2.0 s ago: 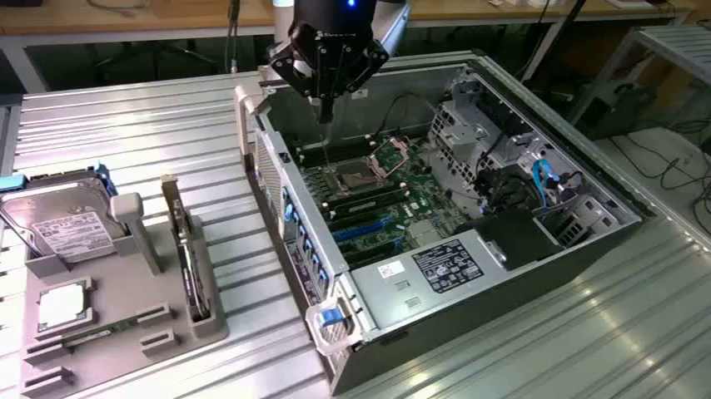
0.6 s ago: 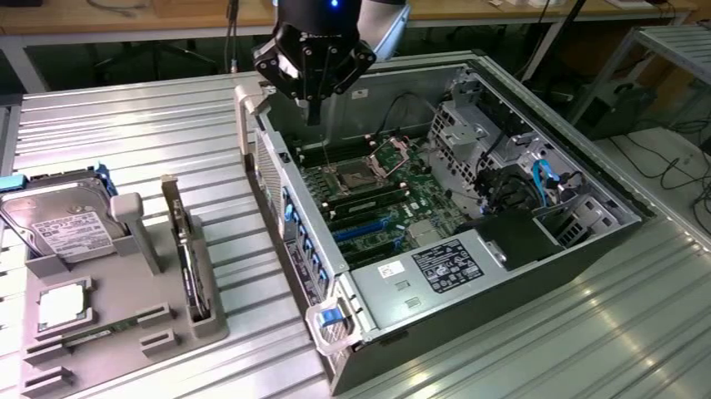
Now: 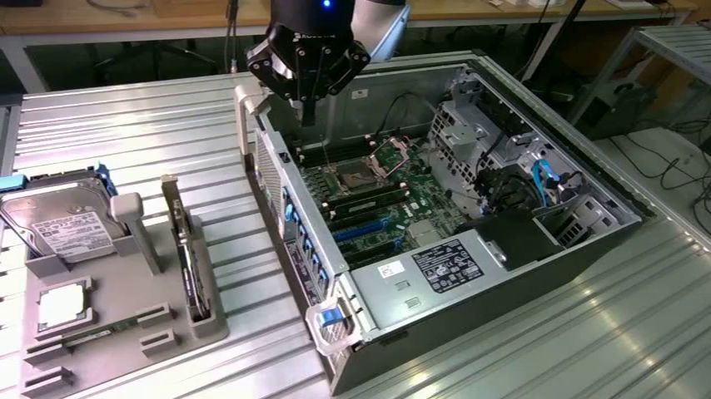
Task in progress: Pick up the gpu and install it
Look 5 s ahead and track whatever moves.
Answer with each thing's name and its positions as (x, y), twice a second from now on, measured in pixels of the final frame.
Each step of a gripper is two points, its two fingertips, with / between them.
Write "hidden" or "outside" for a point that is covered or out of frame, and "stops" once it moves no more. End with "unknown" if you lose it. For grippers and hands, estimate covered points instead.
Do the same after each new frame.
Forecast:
gripper: (307, 121)/(307, 121) (304, 122)/(304, 122) (300, 123)/(299, 123) (296, 123)/(296, 123) (293, 124)/(293, 124) (289, 125)/(289, 125) (286, 126)/(285, 126) (282, 127)/(282, 127) (278, 128)/(277, 128) (273, 129)/(273, 129) (269, 130)/(268, 131)

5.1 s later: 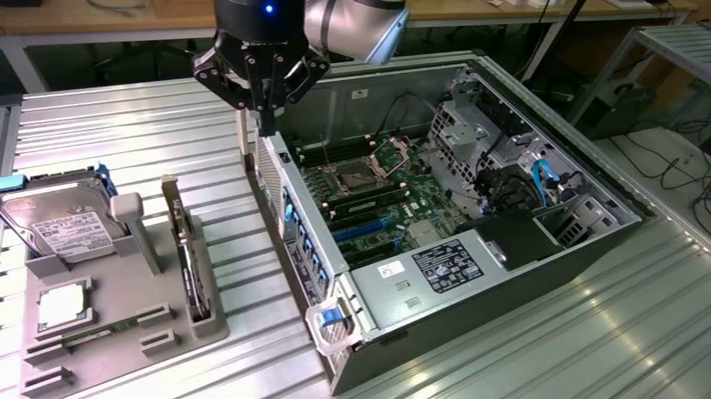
gripper: (268, 131)/(267, 131) (264, 132)/(263, 132) (258, 133)/(258, 133) (249, 135)/(249, 135) (244, 137)/(244, 137) (239, 138)/(239, 138) (234, 140)/(233, 140) (228, 141)/(228, 141) (222, 143)/(222, 143) (217, 144)/(217, 144) (211, 146)/(211, 146)

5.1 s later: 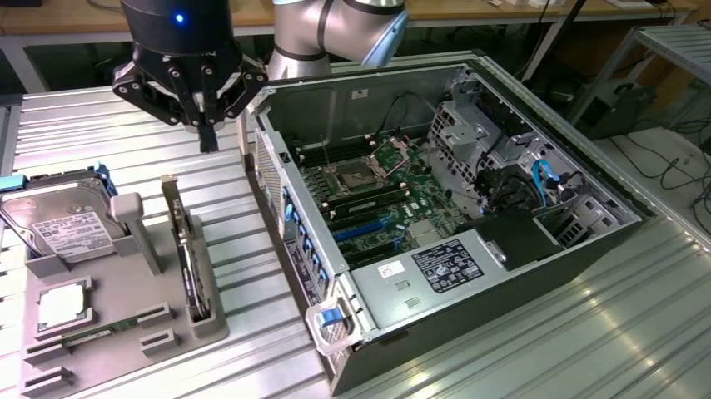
gripper: (210, 146)/(210, 146) (204, 148)/(203, 148) (198, 149)/(197, 150) (191, 151)/(191, 151) (183, 154)/(183, 154) (176, 158)/(175, 158) (169, 163)/(168, 163) (158, 168)/(158, 168) (155, 170)/(136, 174) (175, 174)/(119, 186) (177, 181)/(121, 192)

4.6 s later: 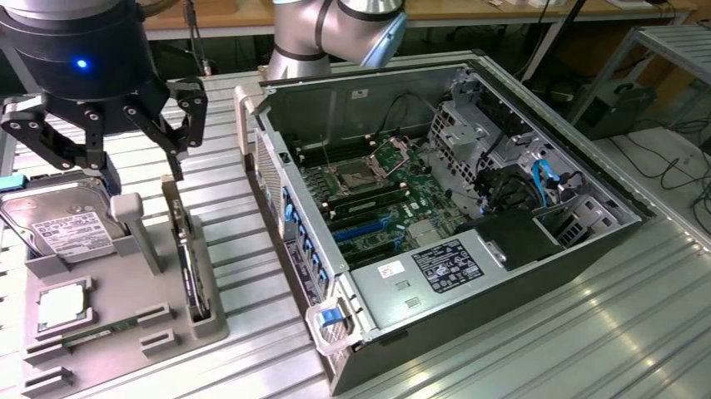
gripper: (176, 175)/(120, 187) (177, 182)/(122, 193) (178, 185)/(123, 196) (179, 188)/(125, 200) (180, 191)/(126, 203) (181, 193)/(127, 206) (182, 198)/(130, 211) (183, 201)/(132, 214) (184, 204)/(133, 217) (185, 208)/(135, 221) (187, 212)/(137, 225)

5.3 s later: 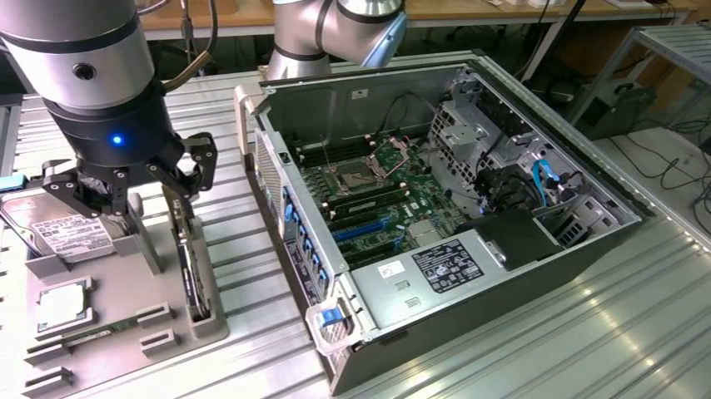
gripper: (187, 214)/(138, 227) (188, 217)/(139, 230) (189, 219)/(141, 232) (190, 222)/(142, 235) (191, 225)/(144, 238) (192, 228)/(145, 241) (193, 231)/(146, 244) (194, 235)/(148, 248) (196, 241)/(149, 254) (196, 245)/(151, 258) (198, 248)/(153, 261)

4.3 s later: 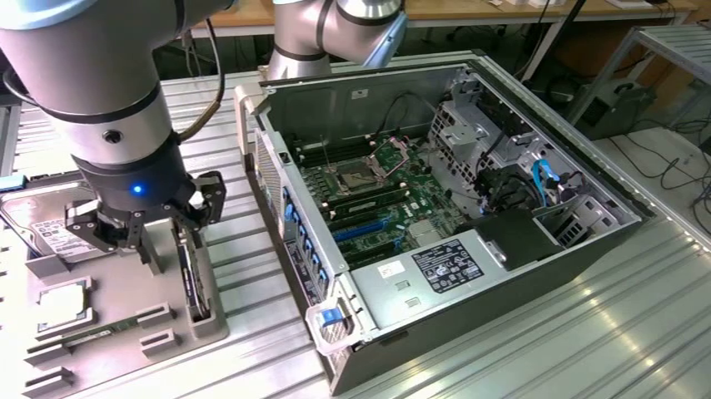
gripper: (196, 243)/(150, 257) (197, 247)/(152, 260) (201, 250)/(157, 263) (204, 255)/(160, 267) (205, 258)/(162, 270) (205, 262)/(163, 273) (208, 265)/(166, 276) (207, 266)/(169, 276) (203, 267)/(174, 275) (199, 269)/(179, 274) (197, 270)/(181, 274)

